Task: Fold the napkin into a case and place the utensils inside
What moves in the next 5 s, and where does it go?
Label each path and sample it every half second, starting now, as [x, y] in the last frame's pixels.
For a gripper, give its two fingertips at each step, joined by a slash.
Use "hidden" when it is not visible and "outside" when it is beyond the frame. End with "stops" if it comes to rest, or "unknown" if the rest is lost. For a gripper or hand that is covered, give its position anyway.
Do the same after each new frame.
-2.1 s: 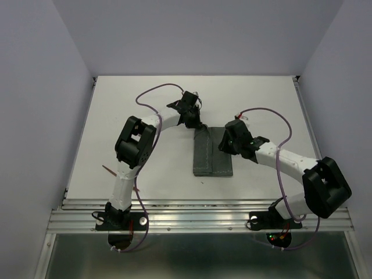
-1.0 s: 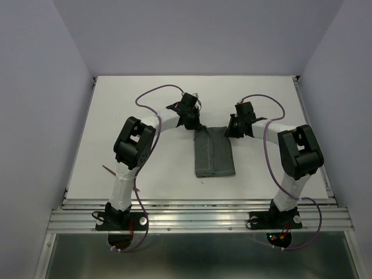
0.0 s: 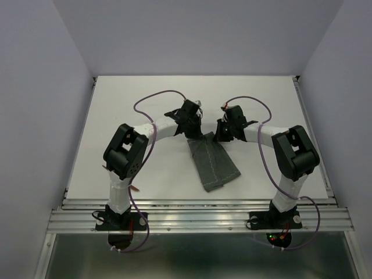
robot's left gripper: [202, 138]/[202, 138] [199, 137]/[200, 137] [193, 136]/[201, 136] [197, 136]/[200, 137] [196, 136]/[196, 136] [198, 136]/[198, 136] [196, 136]/[202, 137] [197, 128]/[204, 129] [188, 131]/[193, 131] [189, 137]/[190, 137] [194, 140]/[195, 140]
robot's right gripper: [213, 140]/[213, 140] [213, 141]/[213, 141] [213, 141]/[213, 141] [212, 142]/[212, 142] [212, 142]/[212, 142] [213, 142]/[214, 142] [213, 135]/[218, 135] [206, 145]/[211, 145] [204, 148]/[209, 148] [202, 141]/[205, 142] [205, 141]/[205, 141]

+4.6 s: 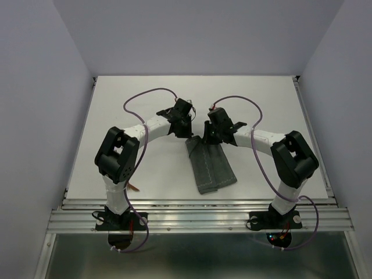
robot's left gripper: [191, 137]/[191, 137] [195, 140]/[195, 140] [197, 140]/[197, 140] [197, 140]/[197, 140] [197, 140]/[197, 140] [198, 140]/[198, 140] [194, 136]/[195, 136] [188, 146]/[189, 146] [187, 147]/[191, 147] [188, 152]/[192, 152] [190, 153]/[192, 153]
robot's right gripper: [203, 141]/[205, 142] [205, 141]/[205, 141] [203, 141]/[205, 141] [201, 135]/[202, 135] [202, 136]/[202, 136] [203, 137]/[203, 137] [202, 138]/[202, 138] [195, 138]/[195, 138] [190, 145]/[190, 145] stops

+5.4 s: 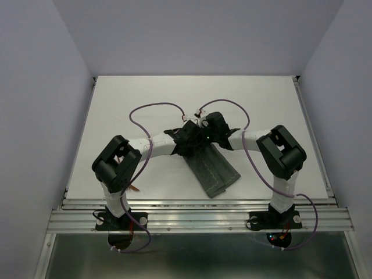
robot's left gripper: [190, 154]/[190, 154] [192, 151]/[192, 151] [192, 152]/[192, 152] [192, 152]/[192, 152] [191, 153]/[191, 153] [190, 154]/[191, 154] [193, 143]/[198, 143] [207, 141]/[212, 141] [206, 147]/[209, 147] [204, 147]/[207, 147] [206, 132]/[210, 133]
robot's right gripper: [191, 145]/[191, 145] [198, 137]/[204, 136] [211, 140]/[222, 140] [206, 145]/[216, 144] [212, 144]/[212, 144] stops

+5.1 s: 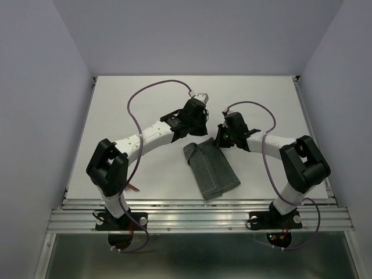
robot's left gripper: [206, 131]/[206, 131] [186, 145]/[186, 145] [191, 145]/[191, 145] [196, 145]/[196, 145] [196, 146]/[196, 146] [196, 146]/[196, 146] stops
robot's right gripper: [213, 144]/[213, 144] [214, 145]/[214, 145] [214, 145]/[214, 145] [214, 145]/[214, 145] [212, 145]/[212, 145] [204, 149]/[204, 149] [199, 150]/[199, 150] [198, 150]/[198, 150] [202, 146]/[202, 146] [203, 146]/[203, 146] [200, 148]/[200, 148]

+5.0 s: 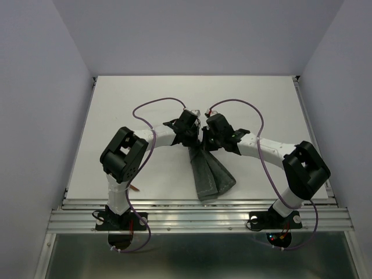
robot's left gripper: [199, 146]/[199, 146] [199, 146]/[199, 146] [197, 145]/[197, 145] [200, 156]/[200, 156] [209, 169]/[209, 169] [209, 171]/[209, 171] [205, 173]/[205, 173] [209, 176]/[209, 176] [211, 175]/[211, 175] [208, 166]/[208, 166] [208, 165]/[208, 165]

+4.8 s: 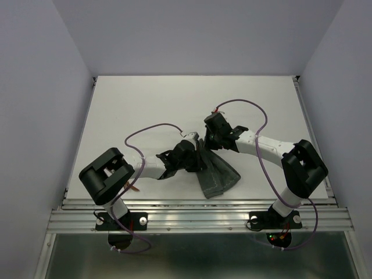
dark grey cloth napkin: [216, 170] [217, 170] [217, 170] [215, 169] [213, 168] [212, 167] [211, 167] [211, 167] [210, 166] stops
robot's left gripper: [206, 166]/[206, 166] [209, 164]/[209, 164] [209, 163]/[209, 163] [207, 161]/[207, 161] [203, 163]/[203, 163] [184, 152]/[184, 152] [187, 152]/[187, 152] [188, 147]/[188, 147] [193, 145]/[193, 145] stops
robot's right gripper: [204, 145]/[204, 145] [204, 145]/[204, 145] [203, 145]/[203, 145] [198, 146]/[198, 146] [196, 147]/[196, 147] [197, 147]/[197, 147] [201, 145]/[201, 145] [201, 144]/[201, 144] [200, 142]/[200, 142] [195, 140]/[195, 140] [194, 145]/[194, 145]

